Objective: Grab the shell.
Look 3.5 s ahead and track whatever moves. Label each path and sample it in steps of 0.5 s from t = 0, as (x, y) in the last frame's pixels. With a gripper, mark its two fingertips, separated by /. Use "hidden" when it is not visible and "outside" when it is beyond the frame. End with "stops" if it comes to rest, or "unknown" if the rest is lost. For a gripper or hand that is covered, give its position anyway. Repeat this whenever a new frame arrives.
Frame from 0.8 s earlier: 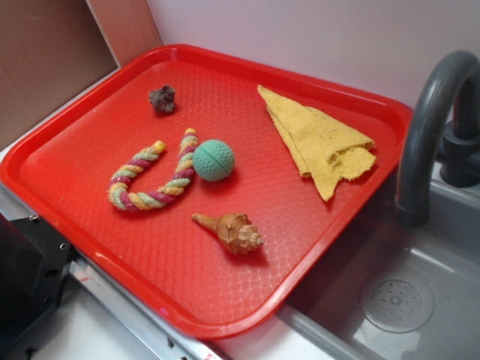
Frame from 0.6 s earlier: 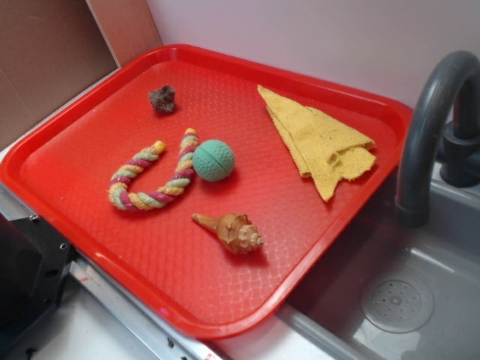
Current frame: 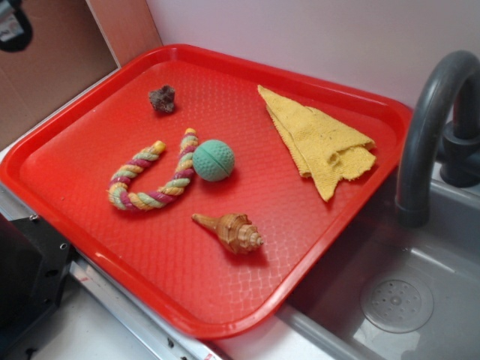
brown spiral shell: (233, 232) (233, 232) (233, 232) (233, 232) (233, 232) (232, 235) (233, 235) (208, 191)
robot's right gripper: (16, 13)/(31, 39) (135, 39)/(113, 85) (217, 92)/(183, 144) (252, 156)/(216, 209) (247, 200)/(217, 252) (245, 220)/(218, 273) (256, 229)/(236, 272) (192, 135)/(195, 170)

